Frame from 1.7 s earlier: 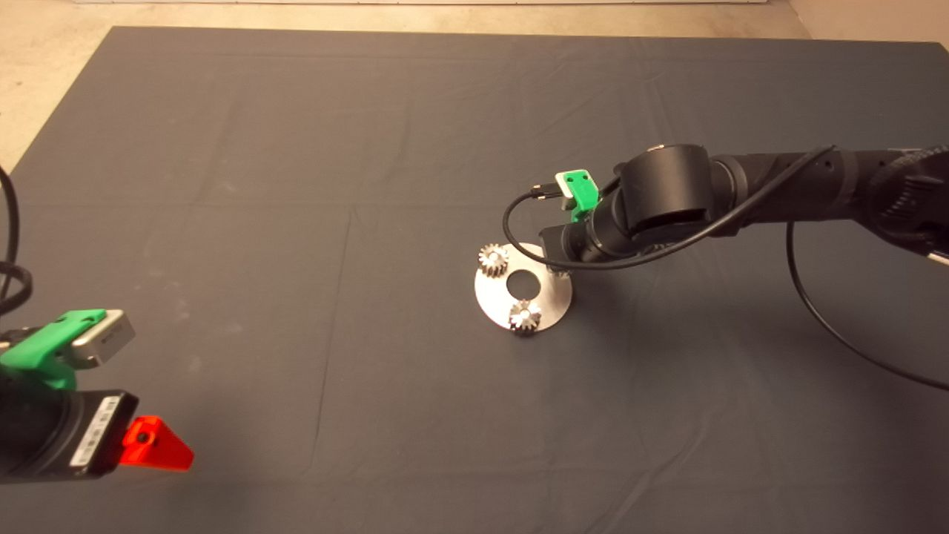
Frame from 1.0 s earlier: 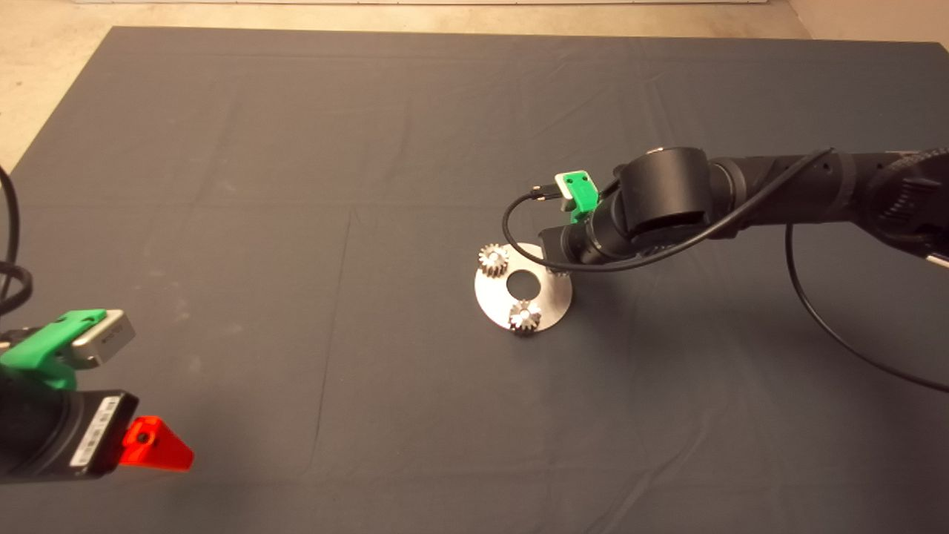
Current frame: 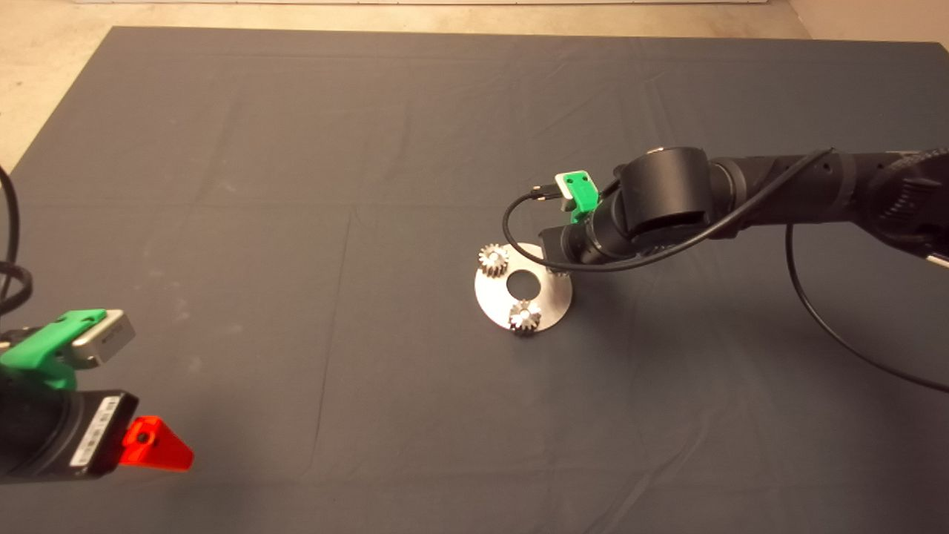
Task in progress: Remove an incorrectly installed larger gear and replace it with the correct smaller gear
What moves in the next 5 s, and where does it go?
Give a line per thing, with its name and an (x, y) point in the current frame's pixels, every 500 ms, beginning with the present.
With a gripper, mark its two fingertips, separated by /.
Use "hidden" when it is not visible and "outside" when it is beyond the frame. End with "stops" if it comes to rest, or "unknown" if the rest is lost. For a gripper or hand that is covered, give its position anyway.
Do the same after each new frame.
robot's right gripper: (552, 263)/(575, 259) (552, 263)/(575, 259) (552, 263)/(575, 259) (552, 263)/(575, 259) (551, 263)/(576, 259) (550, 268)/(579, 263) (551, 268)/(580, 263) (551, 266)/(580, 262) (553, 212)/(585, 206) (562, 225)/(599, 218) (589, 256)/(630, 247)

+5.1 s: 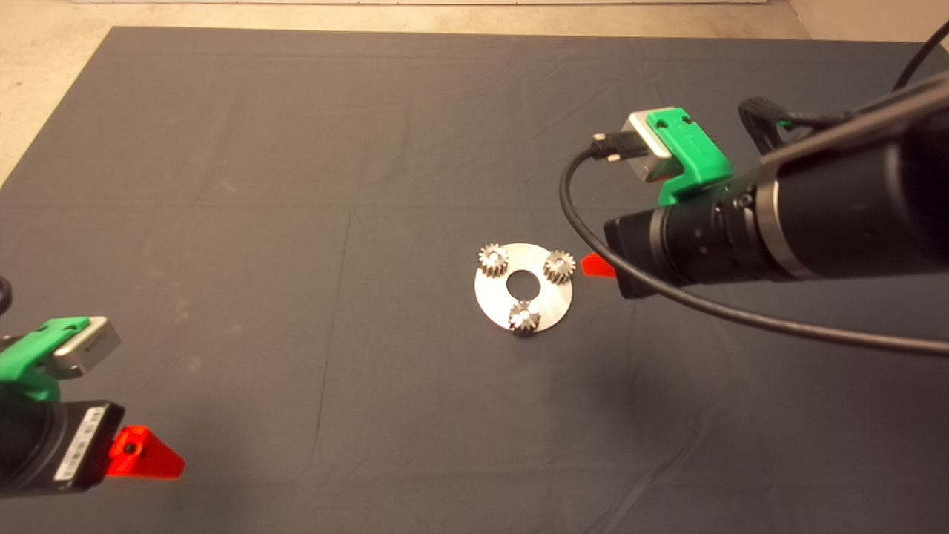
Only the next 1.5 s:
robot's left gripper: (64, 482)/(179, 469) (64, 487)/(180, 473) (63, 499)/(182, 480) (101, 484)/(215, 475)
robot's right gripper: (592, 264)/(633, 254) (621, 318)/(664, 309) (653, 361)/(700, 355) (672, 375)/(721, 369)

